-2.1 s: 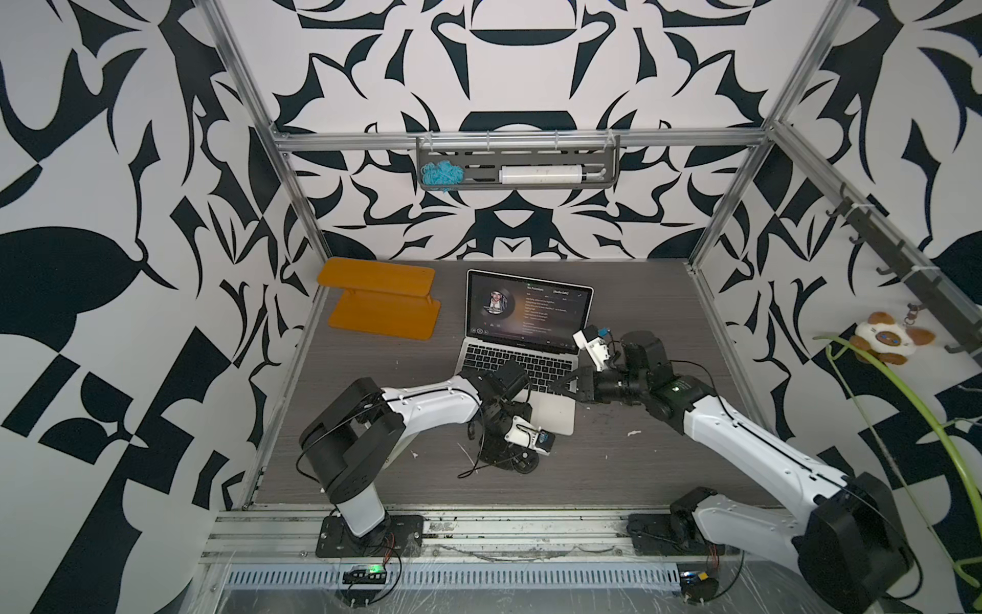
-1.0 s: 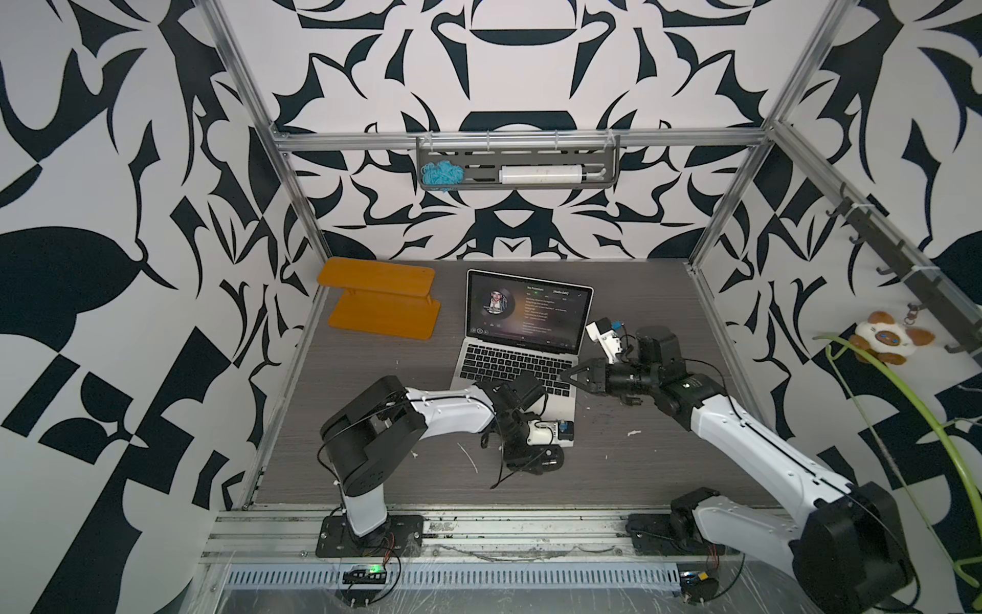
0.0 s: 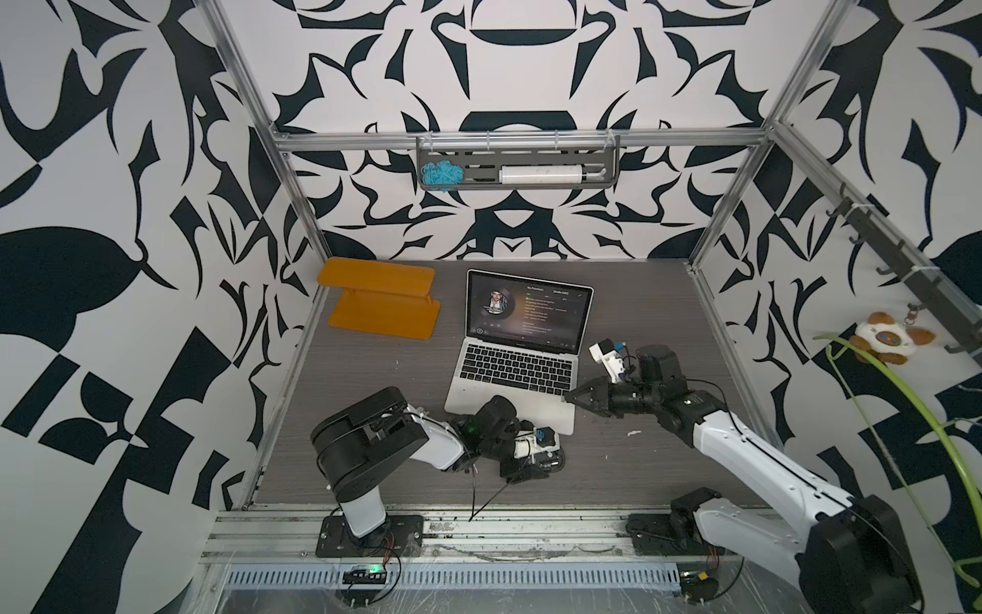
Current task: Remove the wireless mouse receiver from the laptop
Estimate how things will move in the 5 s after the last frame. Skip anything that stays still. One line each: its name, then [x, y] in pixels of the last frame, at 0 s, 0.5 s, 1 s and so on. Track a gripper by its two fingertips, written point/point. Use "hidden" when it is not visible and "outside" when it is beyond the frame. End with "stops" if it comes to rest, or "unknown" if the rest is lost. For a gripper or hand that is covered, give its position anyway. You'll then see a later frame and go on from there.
small USB mouse receiver: [566, 398] [568, 400] [572, 415] [565, 426] hidden hidden hidden hidden hidden hidden hidden
robot's right gripper: [568, 396]/[568, 396] [570, 399]/[570, 399] [573, 414]/[574, 414] [561, 424]/[562, 424] [569, 435]/[571, 435] [567, 444]/[568, 444] [565, 445]/[567, 445] [564, 446]/[566, 446] [556, 446]/[565, 446] [562, 446]/[570, 446] [564, 444]/[570, 443]

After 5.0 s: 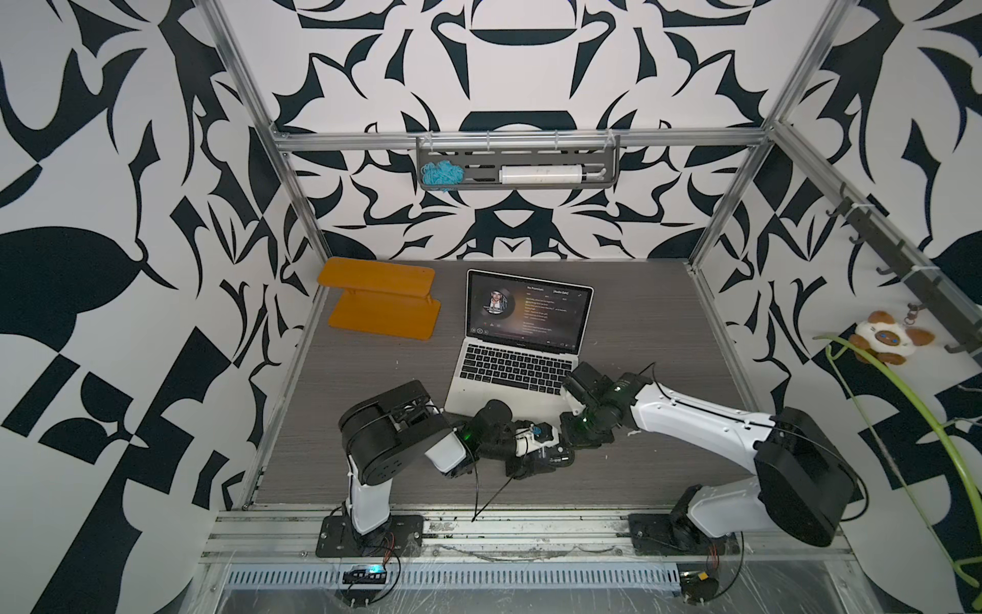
black wireless mouse: [555, 454] [557, 453] [557, 453] [557, 453] [557, 453] [557, 453] [556, 453] [545, 451] [526, 445] stops
black mouse battery cover: hidden hidden [631, 399] [631, 399] [631, 399] [631, 399] [626, 394] [600, 371] [563, 386] [541, 425] [540, 431]
robot's left gripper: [548, 441]/[551, 466] [549, 440]/[553, 466] [549, 439]/[553, 464] [548, 439]/[552, 465] [548, 439]/[552, 465] [549, 439]/[553, 464] [549, 439]/[553, 464] [535, 437]/[540, 462] [515, 433]/[522, 456] stops
robot's right gripper: [564, 444]/[569, 443] [568, 421]/[589, 422] [611, 390]/[641, 393] [611, 387]/[625, 387] [612, 387]/[625, 387] [618, 395]/[628, 394] [621, 394]/[622, 394] [598, 366]/[599, 366] [558, 381]/[558, 381] [543, 426]/[543, 426] [539, 434]/[539, 434]

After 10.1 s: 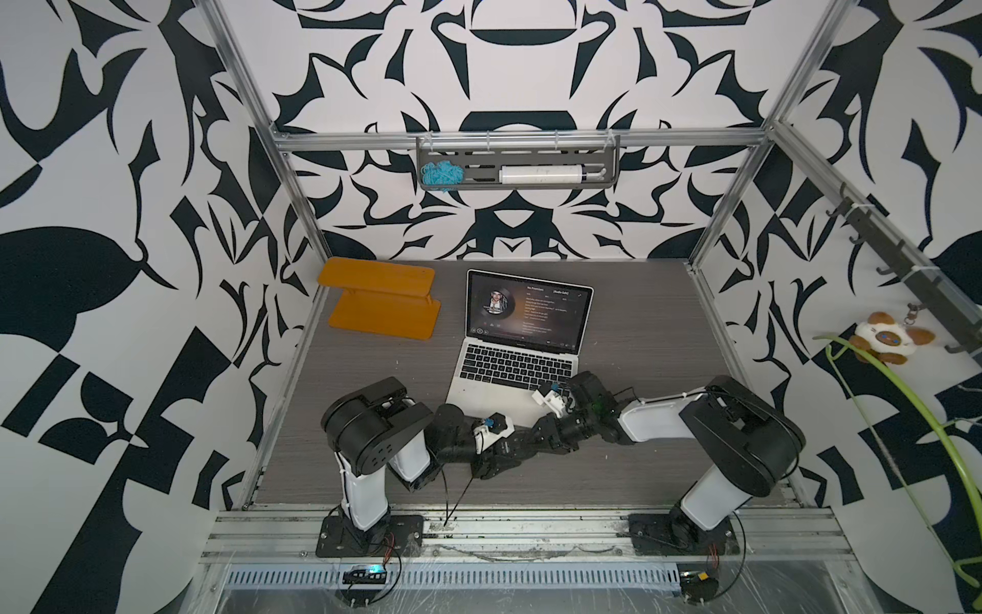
black wireless mouse: [520, 445] [519, 444] [523, 444] [525, 444] [528, 445] [564, 391] [564, 354] [552, 361] [566, 357] [610, 380] [611, 381]
robot's left gripper: [514, 436]/[520, 460] [514, 437]/[520, 460] [517, 437]/[522, 461] [518, 439]/[523, 463] [511, 428]/[522, 463] [486, 364]/[509, 385] [423, 375]/[456, 378] [414, 385]/[447, 382] [414, 384]/[446, 381] [392, 364]/[428, 357] [370, 356]/[404, 350]
robot's right gripper: [523, 447]/[530, 449] [508, 446]/[521, 445] [521, 442]/[531, 444] [518, 444]/[524, 447] [525, 443]/[530, 445] [574, 386]/[585, 386] [610, 369]/[621, 365] [602, 382]/[617, 371] [586, 383]/[610, 373] [629, 356]/[654, 361] [641, 347]/[665, 351]

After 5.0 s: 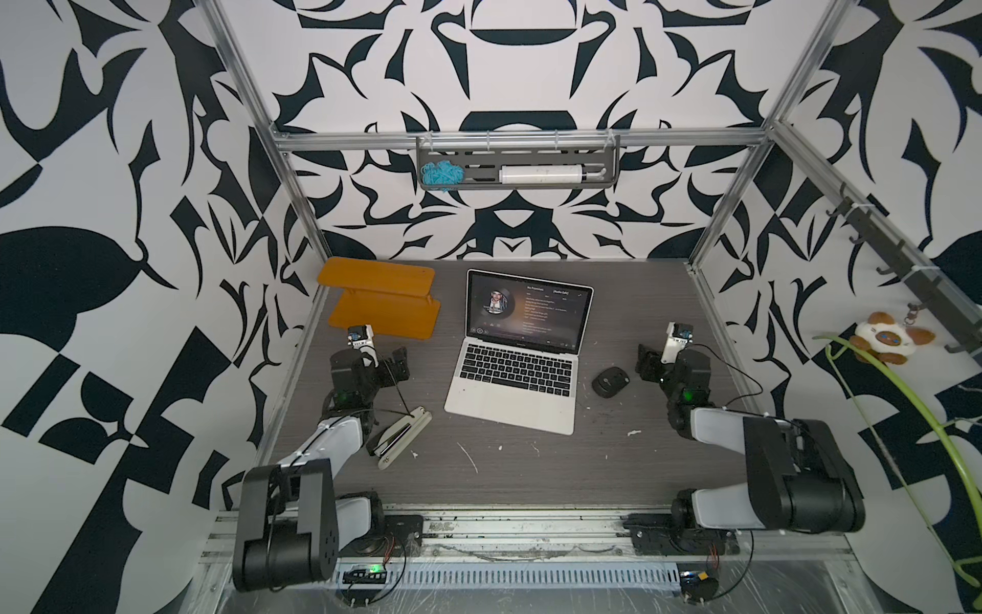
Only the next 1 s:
robot's left gripper: [370, 356]/[404, 350] [382, 371]/[414, 368] [382, 371]/[415, 367]

